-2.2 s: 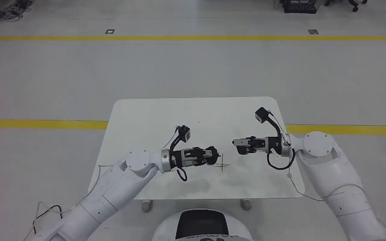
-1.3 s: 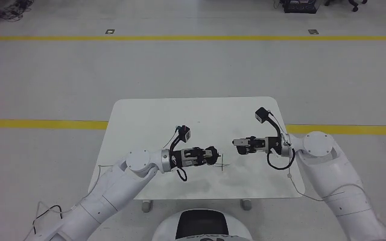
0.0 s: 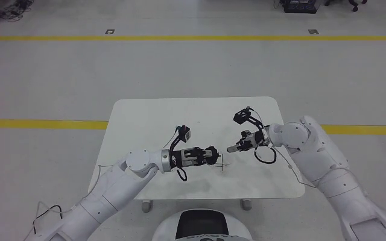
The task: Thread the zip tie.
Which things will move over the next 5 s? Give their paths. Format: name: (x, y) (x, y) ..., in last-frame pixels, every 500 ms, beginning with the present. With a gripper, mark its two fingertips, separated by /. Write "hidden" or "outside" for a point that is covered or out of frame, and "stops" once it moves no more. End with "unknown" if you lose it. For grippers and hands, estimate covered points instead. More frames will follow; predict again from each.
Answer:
robot's right gripper: (227, 151)/(244, 137) (221, 159)/(238, 142) (219, 165)/(234, 143) (219, 169)/(232, 144) (218, 172)/(229, 146) (218, 167)/(225, 151) (216, 166)/(221, 154) (215, 165)/(219, 157) (215, 163)/(217, 159) (215, 164)/(217, 159) (216, 163)/(217, 162)

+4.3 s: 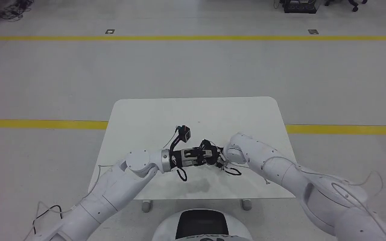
black zip tie: (222, 165) hidden hidden hidden hidden hidden hidden (239, 137) (239, 139) (239, 145) (238, 148)
robot's right gripper: (215, 164)/(217, 158) (216, 163)/(217, 161) (217, 162)/(217, 161) (217, 155)/(217, 154) (216, 150)/(216, 150) (217, 144)/(217, 143) (234, 135)/(235, 135) (239, 134)/(239, 134) (241, 136)/(241, 136) (240, 144)/(241, 144) (240, 145)/(240, 145)

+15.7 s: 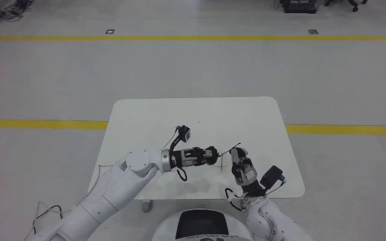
black zip tie: (230, 149) (230, 150) (229, 151) (227, 152) (226, 152) (224, 153) (223, 154) stops
robot's right gripper: (233, 147)/(233, 147) (232, 147)/(232, 147) (232, 149)/(232, 149) (231, 149)/(231, 149) (228, 150)/(228, 150) (225, 151)/(226, 151) (225, 159)/(240, 145) (223, 166)/(243, 145) (242, 150)/(259, 134) (237, 154)/(251, 141) (231, 163)/(242, 147)

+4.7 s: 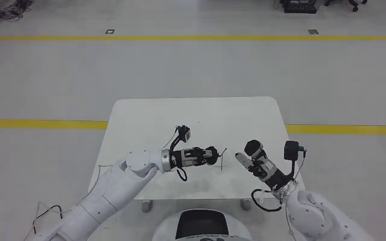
black zip tie: (221, 155) (221, 155) (221, 155) (221, 155) (221, 155) (221, 155) (222, 155) (227, 154) (231, 151) (231, 143) (231, 139)
black zip tie: (216, 156) (216, 156) (216, 156) (216, 156) (216, 156) (216, 156) (217, 156) (224, 157) (229, 156) (230, 150) (230, 146)
robot's left gripper: (218, 154)/(218, 153) (218, 154)/(218, 153) (218, 154)/(218, 153) (218, 154)/(218, 153) (218, 154)/(218, 153) (218, 154)/(218, 153) (218, 154)/(218, 154) (225, 154)/(225, 154) (229, 153)/(229, 153) (232, 148)/(231, 148) (228, 142)/(228, 141)
robot's right gripper: (236, 156)/(248, 143) (232, 164)/(243, 148) (233, 161)/(244, 145) (247, 143)/(253, 132) (250, 157)/(246, 152) (262, 161)/(248, 162) (263, 162)/(247, 163) (282, 155)/(248, 166) (275, 149)/(243, 164) (273, 146)/(239, 162) (273, 146)/(237, 163)

